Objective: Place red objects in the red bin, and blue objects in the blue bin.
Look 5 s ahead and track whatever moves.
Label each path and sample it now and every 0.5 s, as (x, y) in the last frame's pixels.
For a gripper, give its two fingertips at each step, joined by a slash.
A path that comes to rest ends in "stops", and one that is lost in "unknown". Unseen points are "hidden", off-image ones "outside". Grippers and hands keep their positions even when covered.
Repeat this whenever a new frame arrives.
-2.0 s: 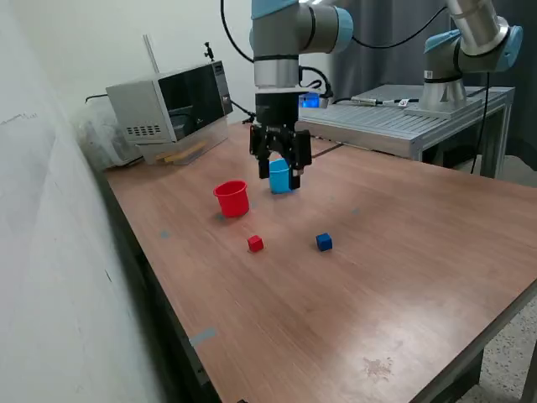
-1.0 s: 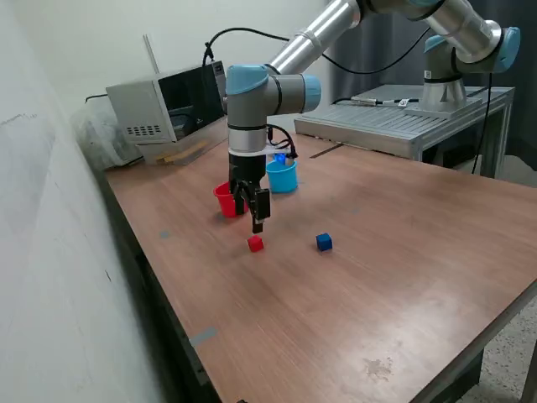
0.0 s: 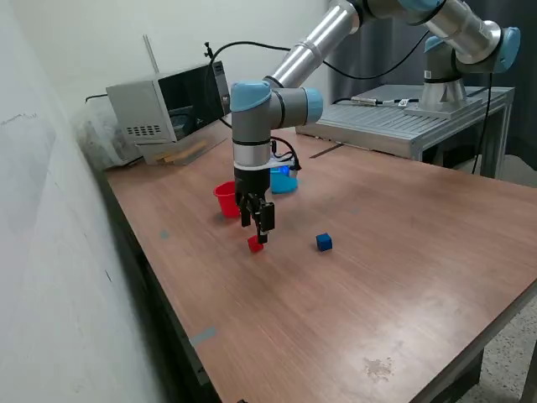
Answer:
red cube: (255, 243) (255, 243) (246, 219) (226, 191) (208, 171) (216, 172) (226, 174) (234, 177) stops
gripper: (247, 224)/(263, 241) (257, 238)/(257, 238) (253, 229)/(253, 229) (227, 178)/(227, 178) (204, 163)/(204, 163) (220, 169)/(220, 169) (226, 170)/(226, 170) (236, 172)/(236, 172) stops

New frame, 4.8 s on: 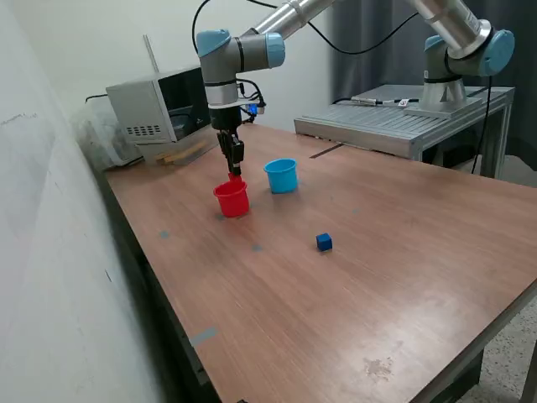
gripper: (236, 172)/(236, 172) (229, 163)/(240, 173) (244, 137)/(258, 145) (284, 76)/(305, 78) (339, 86)/(366, 85) (362, 166)/(394, 171) (351, 217)/(386, 227) (341, 222)/(377, 234) (335, 214)/(357, 233) (338, 214)/(357, 234) (327, 226)/(343, 248)

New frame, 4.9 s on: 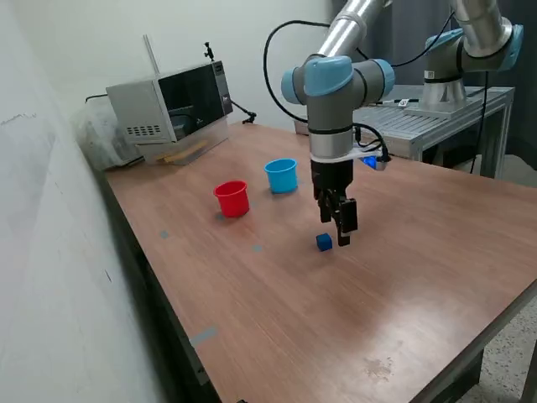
blue cube: (324, 242) (318, 243) (314, 243) (314, 243) (314, 243) (314, 243) (310, 237) (293, 203) (276, 167) (266, 131) (287, 123)
gripper: (328, 221)/(345, 242) (321, 236)/(336, 260) (304, 232)/(316, 254) (303, 231)/(318, 252) (296, 230)/(315, 249) (298, 231)/(319, 249) (311, 245)/(311, 245) (307, 232)/(307, 232) (269, 167)/(269, 167) (268, 132)/(268, 132) (291, 126)/(291, 126)

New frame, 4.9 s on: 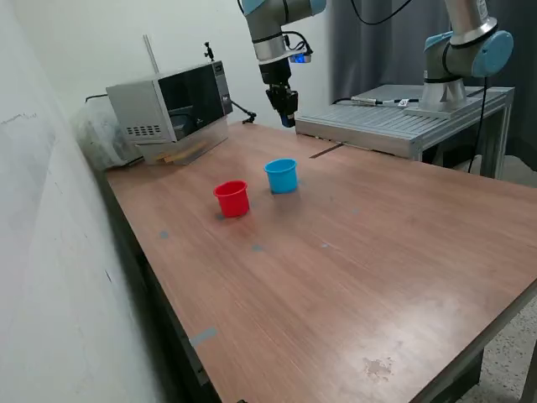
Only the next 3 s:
blue cube: (289, 121) (281, 133) (276, 140) (275, 140) hidden hidden hidden
gripper: (289, 125)/(289, 125) (284, 139)/(284, 139) (277, 144)/(277, 144) (276, 144)/(276, 144) (274, 142)/(274, 142) (266, 131)/(279, 137) (291, 65)/(312, 65)

